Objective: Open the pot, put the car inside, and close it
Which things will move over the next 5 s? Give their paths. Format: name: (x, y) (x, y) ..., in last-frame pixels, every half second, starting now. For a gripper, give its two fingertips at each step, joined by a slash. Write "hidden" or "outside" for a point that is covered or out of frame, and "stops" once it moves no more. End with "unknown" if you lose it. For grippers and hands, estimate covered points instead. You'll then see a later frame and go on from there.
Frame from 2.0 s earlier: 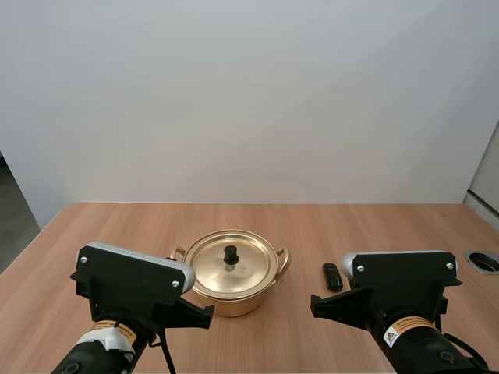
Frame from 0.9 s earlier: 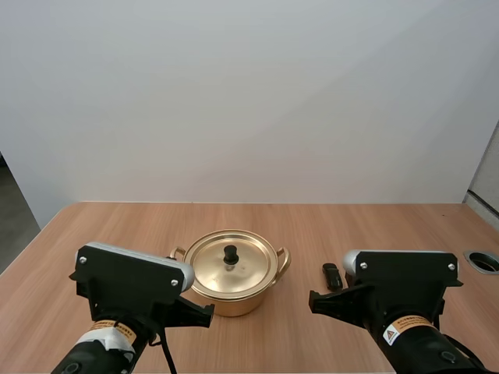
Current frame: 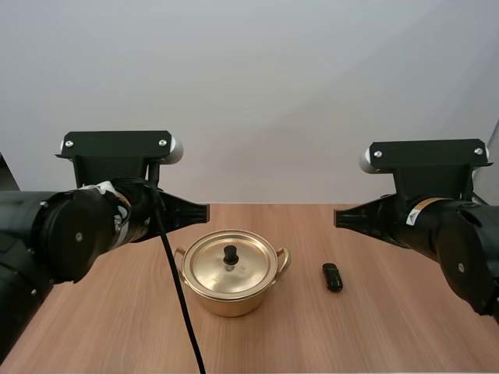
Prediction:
gold pot lid with black knob: (231, 264) (231, 264) (231, 264) (231, 264) (230, 262) (229, 259) (228, 257) (229, 241) (225, 161) (190, 55) (190, 37)
small black toy car: (332, 277) (332, 277) (332, 277) (332, 277) (332, 277) (332, 277) (332, 277) (332, 277) (331, 277) (329, 270) (297, 267)
robot's left gripper: (164, 208)/(164, 208) (206, 241)/(216, 242) (213, 230)/(240, 240) (232, 237)/(253, 252) (225, 250)/(244, 265) (229, 246)/(239, 254) (229, 243)/(239, 251) (230, 228)/(240, 236) (224, 146)/(237, 155) (186, 37)/(204, 48) outside/(198, 9)
robot's right gripper: (385, 212)/(385, 212) (330, 235)/(362, 230) (328, 253)/(357, 246) (328, 253)/(357, 245) (327, 255)/(357, 248) (322, 265)/(350, 259) (320, 272)/(346, 267) (320, 279)/(346, 274) (326, 283)/(340, 280) (326, 276)/(339, 274) (324, 238)/(336, 235)

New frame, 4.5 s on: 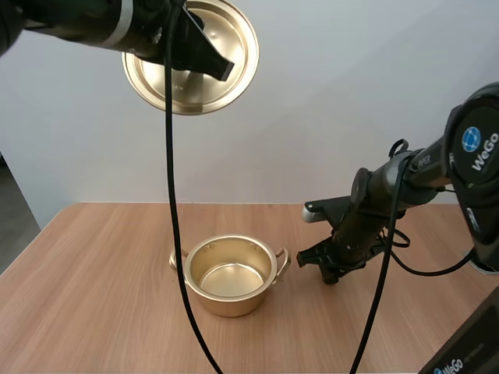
gold pot lid with black knob: (190, 55) (190, 37) (190, 18) (189, 0) (197, 17) (213, 89) (222, 182) (224, 250) (228, 256) (231, 266) (231, 264)
small black toy car: (329, 270) (297, 267) (265, 264) (233, 260) (230, 283) (229, 292) (229, 292) (229, 292) (229, 292) hidden hidden
robot's left gripper: (186, 37)/(204, 48) outside/(198, 9) outside outside outside (203, 52)/(221, 60) (223, 170)/(235, 177) (224, 233)/(236, 240) (228, 239)/(239, 246) (224, 236)/(244, 247) (208, 141)/(208, 141)
robot's right gripper: (326, 276)/(339, 274) (324, 238)/(336, 235) (274, 216)/(285, 214) (230, 261)/(240, 256) (238, 256)/(257, 247) (315, 193)/(315, 193) (350, 169)/(350, 169) (349, 166)/(349, 166) (349, 165)/(349, 165) (349, 165)/(349, 165) (327, 156)/(327, 156)

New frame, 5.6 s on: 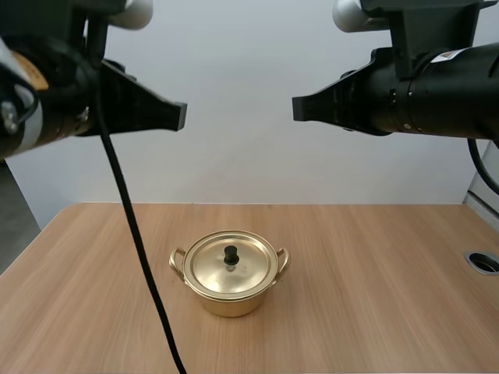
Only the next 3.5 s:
robot's left gripper: (143, 79)/(143, 79) (90, 189)/(91, 189) (133, 238)/(133, 238) (150, 260)/(150, 260) (163, 264)/(164, 264) (180, 270)/(180, 270) (168, 269)/(168, 269) (140, 268)/(140, 268)
robot's right gripper: (325, 104)/(325, 104) (334, 155)/(334, 155) (351, 184)/(351, 184) (351, 234)/(351, 234) (346, 266)/(346, 266) (354, 276)/(354, 276) stops

